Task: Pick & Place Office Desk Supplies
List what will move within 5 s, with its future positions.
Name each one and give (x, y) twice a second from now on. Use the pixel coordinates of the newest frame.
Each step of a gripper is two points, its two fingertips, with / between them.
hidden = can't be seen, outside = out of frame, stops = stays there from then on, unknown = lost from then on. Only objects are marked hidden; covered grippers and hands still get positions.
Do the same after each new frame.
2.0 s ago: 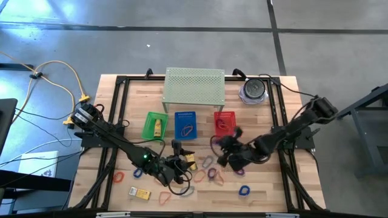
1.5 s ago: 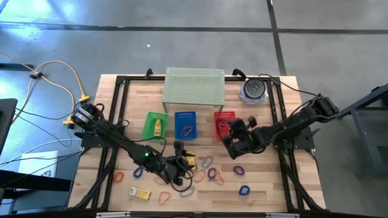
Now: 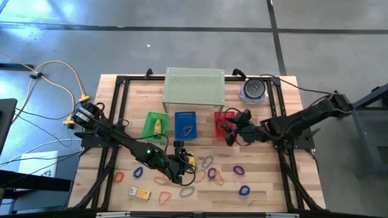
grey rubber band: (207, 162) (207, 162) (207, 162) (207, 162) (207, 162) (207, 162) (207, 162) (207, 162) (207, 160) (201, 156) (200, 157)
robot's left gripper: (193, 157)/(193, 166) (194, 157)/(193, 166) (190, 157)/(190, 166) (183, 170)/(182, 179) (182, 172)/(181, 182) (183, 171)/(182, 181) (183, 172)/(182, 182) (183, 172)/(182, 182) (185, 163)/(185, 172) (192, 152)/(193, 161) (199, 154)/(200, 163)
robot's right gripper: (220, 125)/(224, 120) (223, 148)/(224, 141) (217, 159)/(217, 150) (210, 164)/(210, 156) (209, 158)/(209, 151) (209, 160)/(209, 153) (210, 158)/(209, 157) (207, 158)/(207, 158) (207, 153)/(207, 153) (199, 149)/(199, 149) (198, 150)/(198, 150)

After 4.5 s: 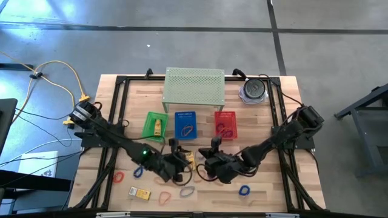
grey rubber band: (201, 156) (200, 157) (200, 158) (199, 158) (199, 158) (202, 158) (199, 151) (190, 135) (187, 129) (185, 127) (184, 127)
robot's left gripper: (192, 152)/(193, 161) (199, 154)/(200, 163) (198, 153)/(199, 162) (198, 152)/(199, 161) (198, 154)/(199, 159) (198, 156)/(198, 156) (196, 155)/(196, 155) (186, 129)/(186, 129) (183, 123)/(183, 123) (181, 122)/(183, 126) (163, 138)/(163, 144)
robot's right gripper: (199, 149)/(199, 149) (198, 150)/(198, 150) (199, 155)/(199, 155) (199, 155)/(199, 155) (199, 156)/(199, 156) (199, 157)/(199, 156) (203, 163)/(205, 155) (203, 168)/(205, 158) (202, 168)/(203, 158) stops

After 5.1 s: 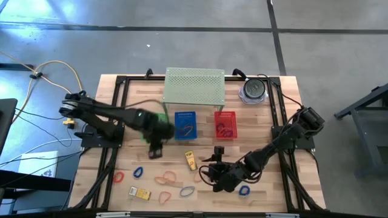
blue hair tie: (138, 172) hidden hidden hidden hidden hidden hidden hidden hidden hidden (186, 146)
robot's left gripper: (159, 144)/(160, 150) (145, 158)/(145, 164) (135, 158)/(137, 164) (138, 164)/(140, 169) (138, 164)/(141, 169) (137, 165)/(140, 170) (136, 165)/(139, 170) (135, 166)/(138, 170) (145, 164)/(145, 164) (170, 147)/(170, 147) (195, 140)/(195, 140)
robot's right gripper: (202, 171)/(202, 162) (201, 172)/(201, 163) (201, 171)/(201, 162) (200, 171)/(200, 162) (200, 171)/(200, 162) (200, 171)/(200, 162) (200, 171)/(200, 162) (200, 171)/(200, 162) (199, 171)/(200, 161) (198, 169)/(198, 159) (196, 154)/(200, 146)

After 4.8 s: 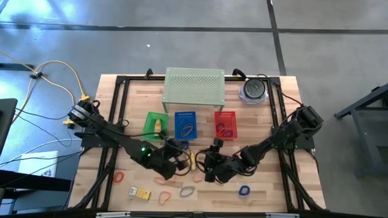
blue hair tie: (184, 145) (188, 147) (192, 148) (196, 149) (198, 150) (204, 149) (212, 147) hidden hidden hidden (223, 126)
robot's left gripper: (188, 141)/(188, 141) (199, 143)/(199, 143) (200, 144)/(200, 144) (201, 145)/(201, 145) (201, 146)/(201, 148) (198, 148)/(200, 154) (186, 164)/(186, 170) (173, 172)/(172, 179) (171, 172)/(170, 179) (161, 171)/(161, 177) (158, 171)/(157, 177)
robot's right gripper: (197, 160)/(199, 151) (196, 151)/(200, 144) (193, 151)/(198, 144) (195, 149)/(196, 148) (196, 149)/(196, 149) (201, 151)/(201, 150) (222, 137)/(222, 137) (229, 126)/(229, 126) (224, 126)/(227, 123) (221, 129)/(227, 123) (215, 147)/(220, 140)

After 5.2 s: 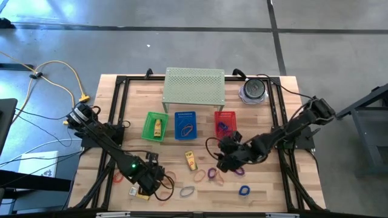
orange rubber band: (162, 180) (162, 180) (162, 180) (162, 180) hidden hidden hidden (188, 127) (188, 125) hidden (187, 125)
robot's left gripper: (157, 172)/(156, 178) (158, 176)/(157, 182) (160, 174)/(159, 181) (162, 174)/(161, 180) (162, 177)/(162, 179) (170, 178)/(170, 178) (184, 148)/(184, 148) (187, 127)/(187, 127) (184, 125)/(184, 125) (184, 122)/(185, 126) (183, 124)/(184, 129)
robot's right gripper: (214, 153)/(218, 145) (216, 157)/(220, 149) (216, 160)/(221, 152) (211, 166)/(215, 158) (205, 173)/(209, 164) (204, 174)/(207, 165) (206, 179)/(206, 169) (206, 175)/(206, 165) (203, 174)/(204, 164) stops

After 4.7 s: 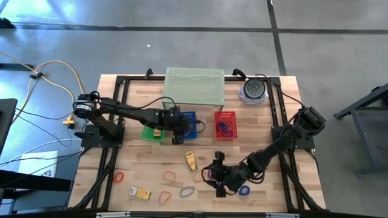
robot's left gripper: (185, 123)/(185, 128) (179, 138)/(179, 143) (164, 172)/(162, 177) (167, 177)/(165, 183) (167, 177)/(166, 183) (168, 178)/(166, 184) (168, 178)/(166, 184) (178, 166)/(177, 171) (181, 166)/(180, 171) (180, 167)/(179, 173) (178, 170)/(177, 176)
robot's right gripper: (203, 180)/(203, 169) (205, 177)/(205, 167) (224, 178)/(227, 170) (231, 178)/(235, 170) (235, 177)/(240, 170) (237, 176)/(240, 171) (238, 169)/(238, 168) (219, 164)/(219, 164) (219, 143)/(219, 143) (226, 130)/(226, 130) (224, 133)/(227, 128)

